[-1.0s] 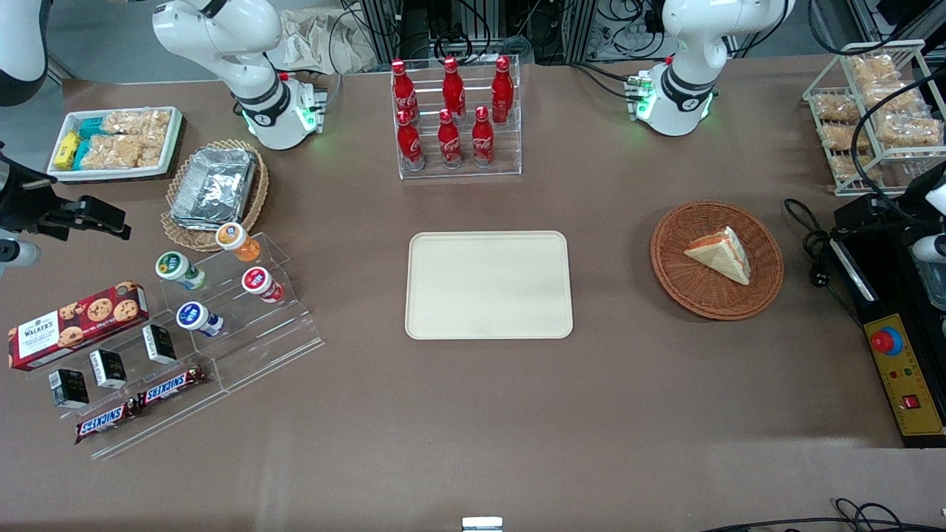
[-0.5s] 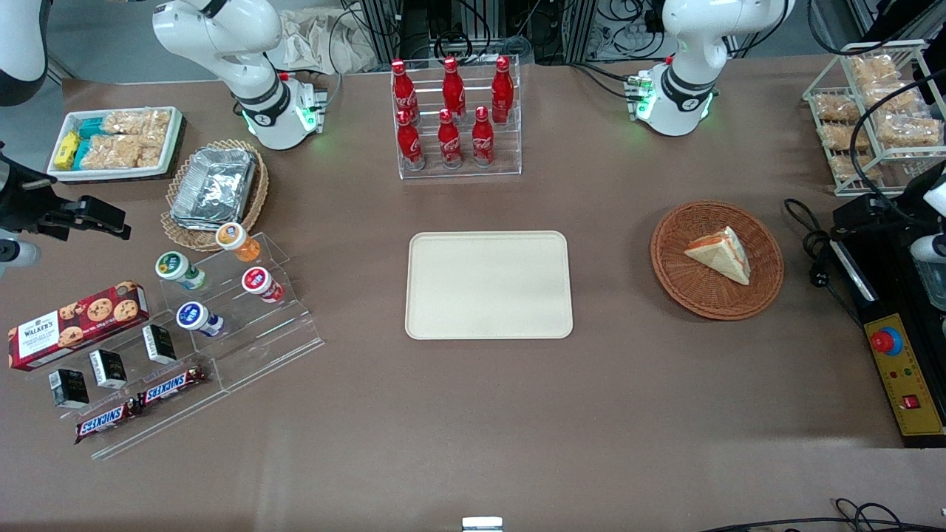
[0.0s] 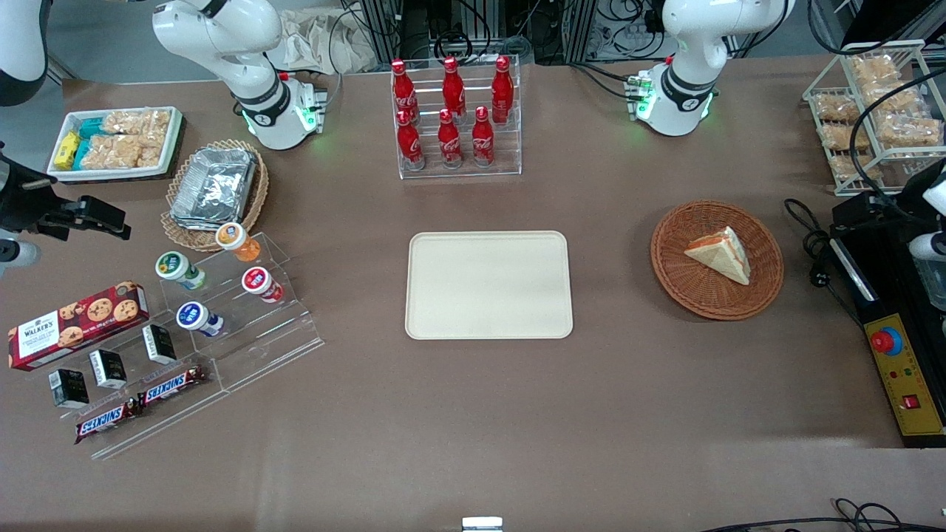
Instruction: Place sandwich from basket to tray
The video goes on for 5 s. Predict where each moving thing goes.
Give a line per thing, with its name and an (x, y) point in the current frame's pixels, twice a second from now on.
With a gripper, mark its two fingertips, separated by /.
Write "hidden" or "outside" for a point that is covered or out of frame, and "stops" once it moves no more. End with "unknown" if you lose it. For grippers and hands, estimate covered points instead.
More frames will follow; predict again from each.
triangular sandwich: (720, 254) (720, 254) (720, 254) (720, 254) (720, 254) (720, 254) (719, 255) (719, 255) (730, 249) (748, 241) (711, 241)
gripper: (833, 233)/(894, 237) (817, 219)/(874, 219) (779, 221)/(826, 211) (751, 236)/(781, 212) (754, 253)/(767, 222) (737, 266)/(744, 234) (714, 269)/(724, 237) (706, 266)/(714, 244) (713, 254)/(717, 246) (745, 236)/(751, 227) (705, 231)/(716, 224)

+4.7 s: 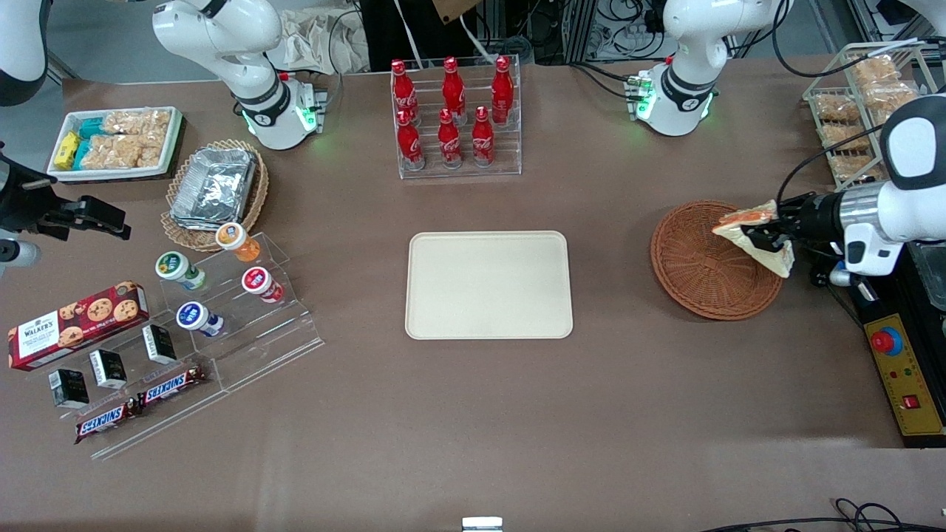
triangular sandwich: (757, 236) (677, 245) (618, 251) hidden hidden hidden hidden hidden (553, 284) stops
gripper: (743, 232)/(751, 223) (673, 232)/(686, 227) (593, 255)/(607, 253) (554, 263)/(566, 263) (547, 265)/(559, 266) (540, 268)/(568, 270) (553, 269)/(595, 270) (620, 267)/(669, 267) (708, 265)/(765, 269) (820, 246)/(883, 248) (841, 243)/(903, 243)

